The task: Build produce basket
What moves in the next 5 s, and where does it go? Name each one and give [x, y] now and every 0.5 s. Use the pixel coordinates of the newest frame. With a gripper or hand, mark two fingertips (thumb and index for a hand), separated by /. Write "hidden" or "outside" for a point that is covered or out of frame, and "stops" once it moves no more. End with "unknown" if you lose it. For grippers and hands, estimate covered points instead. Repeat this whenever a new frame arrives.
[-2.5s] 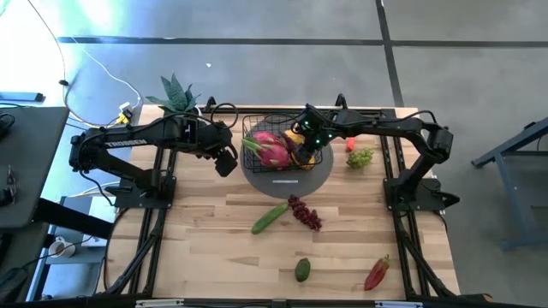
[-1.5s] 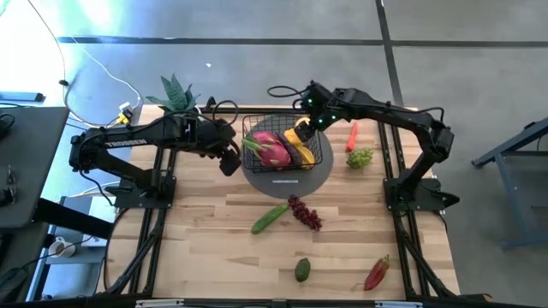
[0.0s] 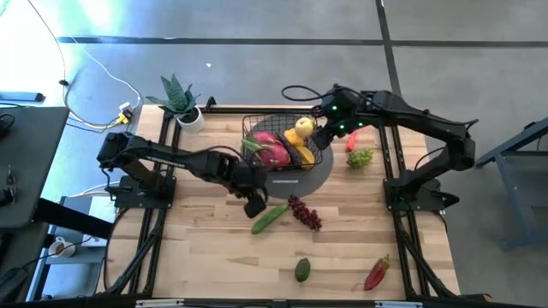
green cucumber: [270, 218] [270, 218] [270, 218] [269, 218] [269, 217] [270, 192] [270, 154] [272, 129] [274, 126] stops
robot's left gripper: [255, 191]/[262, 204] [265, 203]/[272, 216] [268, 207]/[274, 220] [266, 213]/[272, 225] [265, 217]/[267, 223] [270, 194]/[271, 201] [268, 152]/[268, 160] [273, 123]/[272, 131] [275, 123]/[274, 131] [277, 122]/[275, 133] [275, 117]/[274, 130]
robot's right gripper: [314, 138]/[323, 131] [313, 118]/[322, 112] [317, 121]/[326, 115] [321, 126]/[330, 119] [321, 126]/[330, 119] [322, 126]/[331, 120] [324, 123]/[334, 118] [325, 120]/[336, 116] [323, 123]/[334, 118] stops

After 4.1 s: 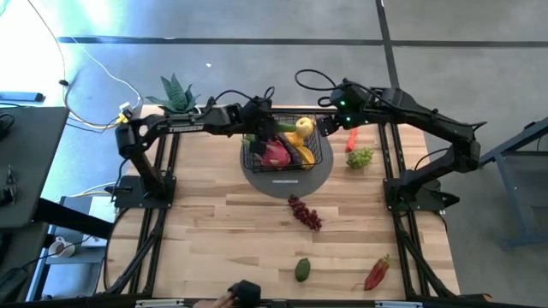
orange carrot: [352, 137] [352, 137] [352, 137] [352, 137] [352, 137] [352, 137] [352, 137] [352, 137] [351, 134] [349, 130] [338, 124]
robot's left gripper: [275, 123]/[274, 131] [276, 120]/[275, 133] [275, 116]/[276, 129] [258, 117]/[261, 132] [238, 127]/[242, 140] [235, 133]/[241, 145] [237, 129]/[244, 140] stops
robot's right gripper: [323, 124]/[334, 119] [322, 126]/[333, 121] [326, 127]/[337, 123] [343, 128]/[356, 126] [351, 130]/[364, 129] [349, 127]/[360, 128] [348, 133]/[359, 135] [347, 136]/[357, 139] [347, 143]/[356, 145] [350, 143]/[353, 143] [341, 123]/[344, 124]

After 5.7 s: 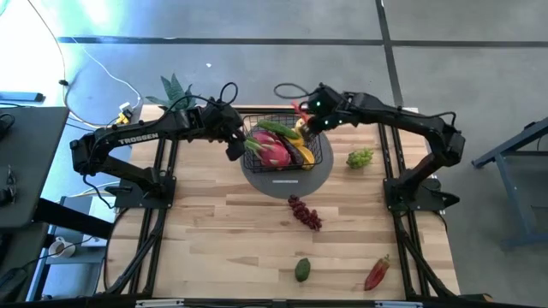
orange carrot: [302, 114] [297, 131] [298, 142] [299, 145] stops
robot's left gripper: [239, 128]/[245, 140] [246, 142]/[249, 154] [251, 160]/[252, 173] [252, 164]/[253, 180] [265, 161]/[263, 178] [282, 166]/[276, 184] [293, 180]/[286, 196] [301, 194]/[293, 210] [303, 201]/[295, 216] [304, 204]/[297, 218] [300, 207]/[295, 218]
robot's right gripper: [308, 126]/[311, 124] [301, 147]/[303, 145] [302, 151]/[304, 149] [300, 153]/[306, 148] [295, 139]/[302, 135] [295, 119]/[304, 115] [298, 121]/[306, 118] stops

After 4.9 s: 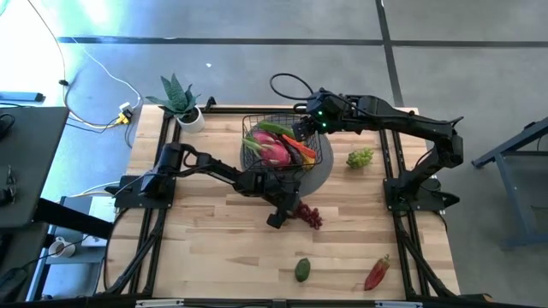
red grape bunch: [306, 213] [301, 214] [298, 204] [292, 170] [280, 136] [267, 126] [268, 129] [268, 132] [267, 135] stops
robot's left gripper: [301, 206]/[294, 219] [296, 212]/[295, 213] [295, 199]/[295, 200] [289, 164]/[289, 165] [276, 125]/[277, 126] [261, 120]/[262, 120] [262, 122]/[262, 123] [259, 119]/[262, 121] [257, 118]/[264, 123] [253, 106]/[259, 115] [245, 94]/[251, 103]
robot's right gripper: [299, 125]/[307, 121] [299, 126]/[308, 122] [299, 127]/[308, 123] [301, 124]/[310, 120] [305, 115]/[314, 111] [311, 107]/[319, 102] [319, 105]/[328, 100] [323, 107]/[331, 101] [326, 109]/[334, 104] [327, 116]/[336, 113] [333, 124]/[343, 122]

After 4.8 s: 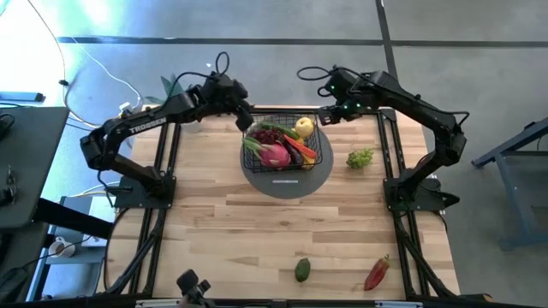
green grape bunch: [360, 158] [360, 158] [360, 158] [360, 158] [360, 158] [359, 159] [359, 161] [357, 163] [352, 142] [339, 117] [313, 84]
passerby's left hand: outside outside outside outside outside outside [457, 73]/[450, 76] [450, 122]/[444, 125] [475, 158]/[467, 156] [490, 179]/[481, 175] outside
passerby's right hand: outside outside outside outside outside outside [534, 145]/[539, 152] outside outside outside [517, 274]/[522, 283]
robot's right gripper: [331, 120]/[341, 118] [344, 127]/[355, 125] [358, 139]/[368, 138] [355, 141]/[366, 141] [358, 150]/[371, 156] [354, 151]/[366, 159] [352, 158]/[364, 165] [357, 162]/[360, 164] [358, 150]/[361, 151] [343, 111]/[347, 111] [310, 84]/[313, 83]

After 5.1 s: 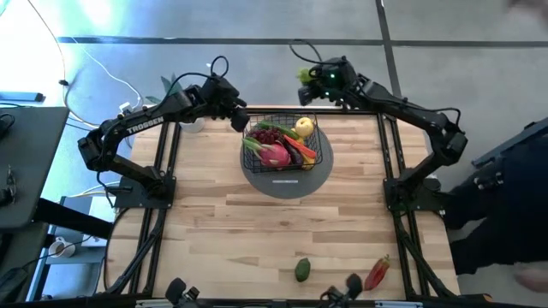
green grape bunch: [307, 77] [296, 93] [284, 109] [276, 121] [276, 123] [276, 124] [277, 122] stops
passerby's left hand: outside outside outside outside outside [451, 137]/[457, 149] [385, 78]/[390, 87] [378, 22]/[384, 31] [388, 8]/[396, 15] outside outside
passerby's right hand: [517, 274]/[522, 283] outside outside outside outside [469, 19]/[459, 18] outside outside outside outside outside
robot's left gripper: [237, 106]/[245, 112] [231, 116]/[239, 122] [232, 117]/[239, 123] [232, 117]/[239, 123] [232, 116]/[239, 123] [233, 116]/[239, 124] [233, 116]/[239, 124] [236, 120]/[242, 128] [244, 133]/[248, 143] [243, 153]/[247, 162] [247, 181]/[252, 189]
robot's right gripper: [304, 84]/[307, 82] [280, 106]/[281, 104] [279, 120]/[280, 118] [276, 127]/[278, 122] [278, 128]/[281, 120] [282, 129]/[286, 121] [280, 128]/[287, 116] [284, 133]/[293, 123] [287, 150]/[297, 140] [306, 157]/[317, 146] [319, 163]/[330, 150]

